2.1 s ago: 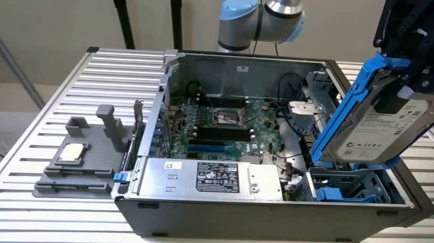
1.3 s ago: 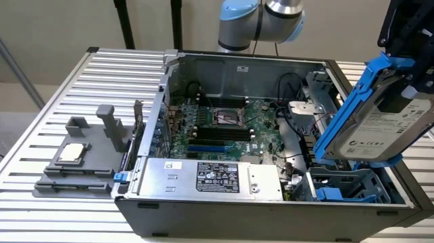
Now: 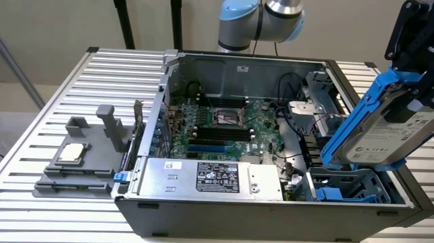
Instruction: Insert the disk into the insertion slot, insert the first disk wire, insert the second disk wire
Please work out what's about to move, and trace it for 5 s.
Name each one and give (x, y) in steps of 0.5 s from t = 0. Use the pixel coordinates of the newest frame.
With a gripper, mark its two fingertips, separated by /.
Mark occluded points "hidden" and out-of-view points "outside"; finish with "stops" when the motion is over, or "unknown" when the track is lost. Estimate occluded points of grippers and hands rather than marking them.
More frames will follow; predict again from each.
hard disk in blue caddy: (387, 124) (385, 128) (384, 133) (382, 138) (379, 143) (377, 147) (375, 150) (373, 148) (375, 149) (373, 150) (371, 151)
gripper: (383, 103)/(394, 117) (382, 109)/(392, 123) (381, 112)/(391, 126) (381, 117)/(391, 132) (380, 125)/(390, 140) (376, 130)/(385, 145) (372, 133)/(380, 148) (369, 130)/(377, 145) (372, 131)/(381, 146) (370, 133)/(378, 147) (369, 134)/(377, 148)

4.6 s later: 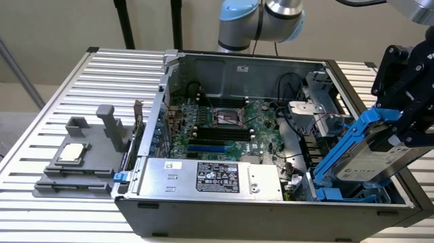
hard disk in blue caddy: (372, 150) (371, 151) (370, 152) (369, 152) (368, 153) (367, 155) (366, 156) (365, 157) stops
gripper: (370, 133)/(378, 147) (369, 134)/(376, 148) (367, 134)/(375, 148) (368, 136)/(376, 151) (366, 136)/(374, 151) (366, 138)/(373, 153) (364, 139)/(372, 154) (362, 140)/(369, 155) (360, 142)/(367, 156) stops

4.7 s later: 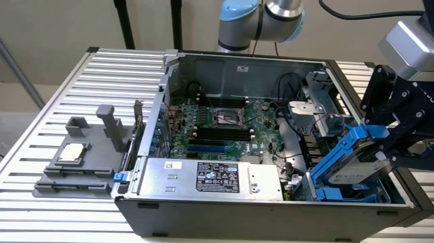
hard disk in blue caddy: (362, 161) (363, 159) (365, 158) (368, 157) (371, 156) (373, 156) (374, 156) (373, 158) (373, 159) (371, 157) (369, 156)
gripper: (359, 143)/(366, 158) (360, 142)/(367, 157) (363, 139)/(371, 154) (366, 139)/(374, 154) (370, 138)/(378, 154) (374, 137)/(383, 153) (374, 138)/(383, 154) (373, 140)/(383, 156) (373, 142)/(383, 158) (370, 140)/(379, 156) (369, 138)/(378, 154)

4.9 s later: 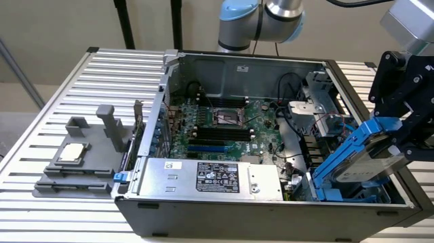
hard disk in blue caddy: (370, 156) (369, 156) (368, 155) (367, 156) (365, 158) (364, 159) (362, 161) (360, 163) (358, 164) (353, 170) (347, 176)
gripper: (369, 138)/(378, 154) (369, 138)/(378, 154) (368, 137)/(376, 152) (367, 138)/(375, 154) (366, 140)/(374, 155) (364, 142)/(372, 157) (362, 144)/(370, 159) (360, 146)/(367, 161) (358, 148)/(365, 162) (356, 148)/(363, 163) (354, 147)/(363, 166)

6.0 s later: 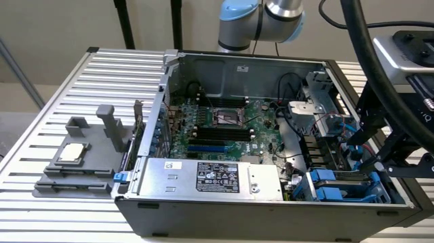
gripper: (356, 144)/(367, 168) (357, 148)/(365, 164) (359, 153)/(362, 159) stops

